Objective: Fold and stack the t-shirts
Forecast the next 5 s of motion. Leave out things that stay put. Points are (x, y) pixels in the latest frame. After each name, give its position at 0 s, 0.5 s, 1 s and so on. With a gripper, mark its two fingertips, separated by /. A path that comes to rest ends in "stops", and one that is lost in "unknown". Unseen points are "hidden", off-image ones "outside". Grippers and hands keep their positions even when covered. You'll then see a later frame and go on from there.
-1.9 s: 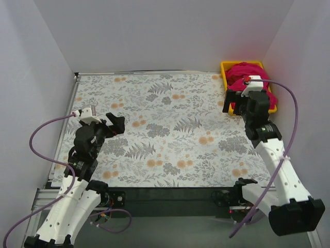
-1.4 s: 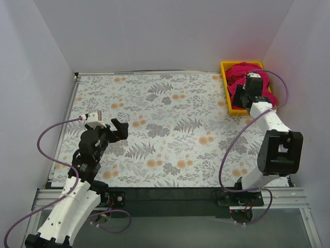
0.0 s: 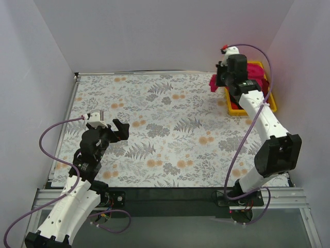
magenta t-shirt: (242, 78) (161, 104) (145, 116) (145, 116) (145, 116) (146, 119) (147, 126) (147, 128) (147, 128) (141, 115) (141, 115)
robot's left gripper: (111, 125)/(129, 124) (109, 125)/(128, 123) (108, 128)/(126, 123) (118, 140)/(133, 131) (122, 141)/(136, 131) (125, 124)/(129, 122) (122, 99)/(137, 94) (123, 129)/(137, 121) (129, 139)/(132, 136) (117, 114)/(129, 110) (154, 104)/(167, 105)
robot's right gripper: (216, 78)/(217, 78) (144, 94)/(145, 93) (160, 114)/(167, 111) (166, 113)/(173, 110) (164, 116)/(167, 115) (161, 143)/(162, 142) (144, 155)/(148, 151) (174, 121)/(180, 119) (178, 119)/(184, 118) (184, 123)/(190, 122) (194, 129)/(204, 128)

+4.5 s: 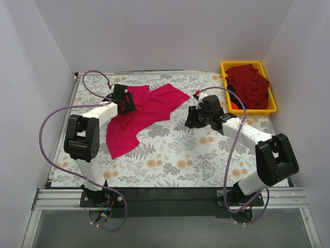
magenta t-shirt: (141, 115) (141, 115) (143, 116) (147, 120) (151, 124) (154, 127) stops
robot's left gripper: (119, 113)/(132, 109) (156, 104)/(169, 105) (169, 122)/(178, 125) (165, 138)/(178, 142) (122, 137)/(135, 132) (103, 147)/(114, 138) (104, 150)/(115, 141) (104, 150)/(116, 142) (107, 151)/(115, 144) (107, 157)/(115, 150) (105, 155)/(113, 148)
robot's right gripper: (185, 124)/(192, 123) (194, 130)/(204, 129) (198, 137)/(207, 136) (202, 137)/(211, 137) (204, 142)/(210, 143) (201, 140)/(207, 140) (204, 139)/(205, 139) (209, 123)/(210, 123) (208, 118)/(209, 118) stops

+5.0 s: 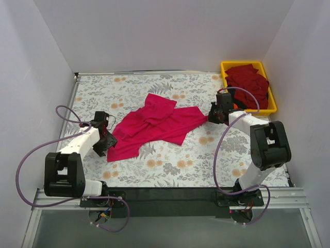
magenta t-shirt: (155, 126) (155, 126) (155, 126) (157, 96) (157, 75) (152, 97) (162, 130) (166, 137) (167, 128) (167, 124) (167, 128)
robot's left gripper: (105, 155)/(113, 147) (106, 160)/(114, 152) (110, 156)/(111, 154) (101, 80)/(103, 78) (77, 39)/(79, 38) (51, 33)/(53, 32) (107, 71)/(108, 71) (120, 95)/(121, 95) (122, 80)/(123, 79) (124, 76)/(125, 75) (124, 89)/(125, 88)
robot's right gripper: (208, 119)/(209, 119) (208, 119)/(209, 119) (208, 119)/(209, 120) (215, 82)/(216, 82) (248, 49)/(249, 49) (268, 57)/(270, 57) (228, 73)/(229, 73) (215, 99)/(216, 99) (220, 89)/(221, 89) (221, 86)/(222, 86) (222, 88)/(223, 88)

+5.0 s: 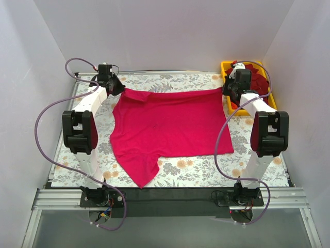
robot's left gripper: (124, 90)/(125, 89) (120, 98)/(122, 97) (124, 116)/(125, 115) (124, 119)/(125, 118) (124, 119)/(125, 117) (117, 125)/(126, 112) (117, 118)/(127, 109) (120, 110)/(126, 106) (120, 113)/(121, 112) (113, 120)/(121, 111) (115, 106)/(121, 99)
robot's right gripper: (222, 89)/(223, 89) (222, 93)/(223, 93) (222, 97)/(222, 97) (221, 104)/(222, 104) (221, 106)/(222, 106) (217, 105)/(225, 106) (207, 104)/(213, 104) (205, 109)/(211, 110) (206, 108)/(212, 109) (207, 109)/(212, 109) (207, 102)/(212, 102)

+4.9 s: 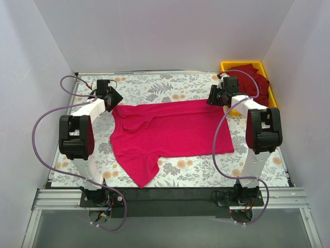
robot's left gripper: (114, 106)/(120, 100) (115, 109)/(116, 107) (109, 106)/(111, 103) (103, 103)/(113, 94) (137, 116)/(148, 114) (140, 121)/(146, 121) (140, 122)/(142, 122) (142, 120)/(144, 120) (145, 121)/(154, 122) (120, 123)/(130, 117) (122, 129)/(132, 121)
robot's right gripper: (207, 102)/(212, 103) (209, 105)/(214, 107) (208, 107)/(212, 108) (205, 100)/(210, 101) (191, 116)/(203, 115) (198, 131)/(211, 130) (199, 132)/(212, 131) (200, 133)/(213, 131) stops

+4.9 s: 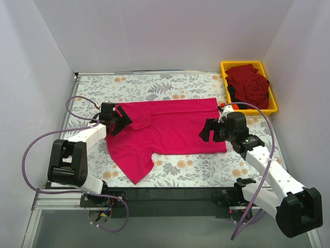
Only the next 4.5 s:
robot's left gripper: (122, 130)/(132, 122) (125, 127)/(134, 120) (129, 125)/(137, 118) (129, 131)/(135, 124) (123, 132)/(130, 125) (127, 133)/(131, 129) (130, 126)/(131, 125) stops
robot's right gripper: (200, 134)/(213, 133) (200, 135)/(213, 133) (200, 135)/(213, 133) (200, 135)/(213, 133) (199, 135)/(213, 133) (199, 136)/(213, 135) (199, 136)/(212, 135) (198, 138)/(210, 136) (167, 124)/(173, 122) (151, 118)/(154, 118)

